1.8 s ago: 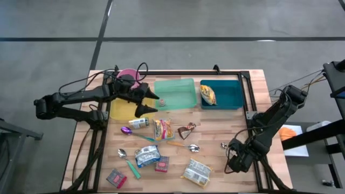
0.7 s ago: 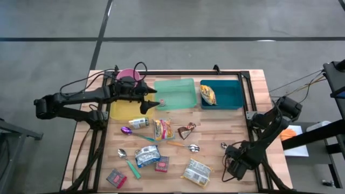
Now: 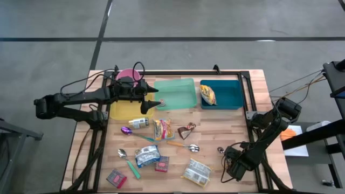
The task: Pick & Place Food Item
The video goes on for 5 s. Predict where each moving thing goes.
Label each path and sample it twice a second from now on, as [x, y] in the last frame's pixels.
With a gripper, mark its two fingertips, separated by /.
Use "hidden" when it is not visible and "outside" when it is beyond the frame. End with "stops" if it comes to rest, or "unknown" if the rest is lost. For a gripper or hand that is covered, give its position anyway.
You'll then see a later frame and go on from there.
silver spoon: [227, 154] [226, 149] [223, 143] [215, 134] [206, 124] [198, 120] [186, 120] [177, 120] [173, 119] [170, 119] [169, 118]
robot's left gripper: [159, 91]/[161, 103] [160, 94]/[161, 106] [161, 92]/[162, 104] [168, 102]/[165, 117] [180, 106]/[176, 121] [187, 111]/[182, 126] [183, 112]/[177, 127] [173, 108]/[166, 124] [173, 104]/[169, 120] [173, 106]/[169, 120] [172, 110]/[169, 119]
robot's right gripper: [237, 160]/[237, 159] [238, 155]/[239, 154] [230, 149]/[231, 148] [216, 137]/[217, 136] [204, 125]/[205, 125] [198, 121]/[199, 120] [188, 121]/[188, 120] [177, 119]/[177, 118] [171, 122]/[171, 121] [169, 121]/[169, 120] [169, 120]/[169, 118]

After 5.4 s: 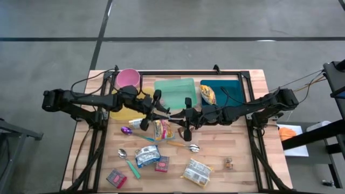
silver spoon: [170, 117] [172, 118] [173, 119] [173, 118] [172, 118] [172, 117] [172, 115] [169, 109] [157, 101] [140, 100] [136, 106]
robot's left gripper: [171, 114]/[169, 118] [170, 116]/[170, 116] [171, 115]/[168, 121] [172, 111]/[167, 124] [176, 110]/[172, 122] [175, 115]/[173, 118] [174, 115]/[174, 117] [172, 111]/[172, 113] [153, 99]/[154, 100] [138, 103]/[138, 104] [133, 107]/[133, 108]
robot's right gripper: [169, 120]/[169, 119] [168, 122]/[168, 121] [169, 122]/[169, 121] [169, 120]/[169, 119] [169, 121]/[169, 120] [169, 121]/[169, 120] [169, 123]/[169, 118] [173, 121]/[176, 112] [180, 126]/[183, 118] [183, 136]/[185, 127] [183, 138]/[185, 130]

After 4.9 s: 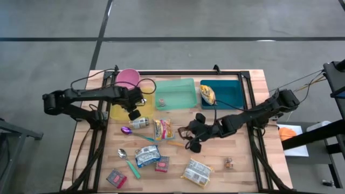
silver spoon: [136, 105] [137, 110] stops
robot's left gripper: [133, 106]/[134, 107] [134, 112]/[135, 113] [136, 111]/[138, 115] [135, 105]/[140, 111] [149, 103]/[152, 110] stops
robot's right gripper: [183, 137]/[185, 129] [184, 144]/[186, 135] [185, 148]/[187, 139] [185, 143]/[188, 134] [183, 135]/[187, 126] [178, 131]/[183, 124] [176, 133]/[182, 128] [179, 134]/[185, 129] [178, 137]/[184, 132] [181, 134]/[184, 132] [183, 133]/[183, 133]

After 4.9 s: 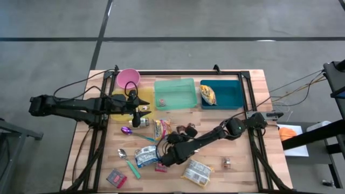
brown snack packet: [185, 129] [185, 129] hidden [190, 101] [190, 87] [188, 82] [188, 83] [189, 86] stops
robot's right gripper: [181, 134]/[181, 134] [182, 131]/[182, 131] [190, 120]/[190, 120] [190, 101]/[190, 101] [188, 87]/[188, 87] [184, 83]/[184, 83] [186, 81]/[186, 81] [188, 85]/[189, 85] [188, 85]/[189, 85] [187, 87]/[192, 83] [194, 89]/[199, 84]

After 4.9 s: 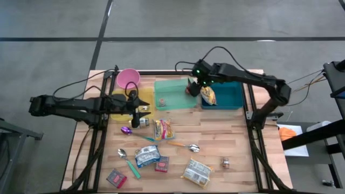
orange-handled spoon: [184, 145] [184, 145] [184, 145] [184, 145] [184, 145] [184, 145] [184, 145] [184, 145] [184, 139] [183, 129] [182, 125]
robot's left gripper: [150, 105]/[151, 113] [150, 106]/[151, 114] [150, 107]/[151, 115] [149, 108]/[150, 116] [149, 109]/[150, 117] [149, 109]/[150, 117] [149, 109]/[150, 117] [149, 109]/[150, 117] [152, 108]/[152, 116] [160, 108]/[161, 114] [165, 114]/[165, 121]
robot's right gripper: [192, 87]/[197, 83] [196, 103]/[200, 97] [194, 118]/[197, 111] [186, 138]/[187, 130] [186, 146]/[187, 138] [184, 152]/[185, 144] [185, 151]/[185, 147] [189, 145]/[189, 144] [189, 140]/[189, 139] [186, 129]/[186, 128] [186, 125]/[186, 125]

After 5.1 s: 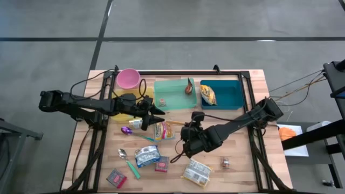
orange-handled spoon: [182, 124] [180, 120] [178, 118] [177, 117] [177, 117] [177, 117] [176, 117] [173, 112] [154, 104] [139, 105] [130, 106]
robot's left gripper: [165, 115]/[165, 121] [165, 113]/[165, 119] [166, 113]/[166, 119] [173, 114]/[173, 120] [171, 114]/[172, 120] [171, 117]/[171, 118] [172, 117]/[172, 118] [167, 111]/[167, 112] [148, 104]/[148, 105] [135, 104]/[135, 105] [127, 106]/[128, 106]
robot's right gripper: [186, 124]/[186, 123] [182, 120]/[183, 119] [180, 118]/[180, 117] [180, 118]/[180, 118] [180, 119]/[180, 118] [180, 118]/[180, 117] [179, 119]/[180, 117] [180, 121]/[181, 115] [184, 123]/[186, 117] [188, 129]/[191, 123] [189, 131]/[191, 125]

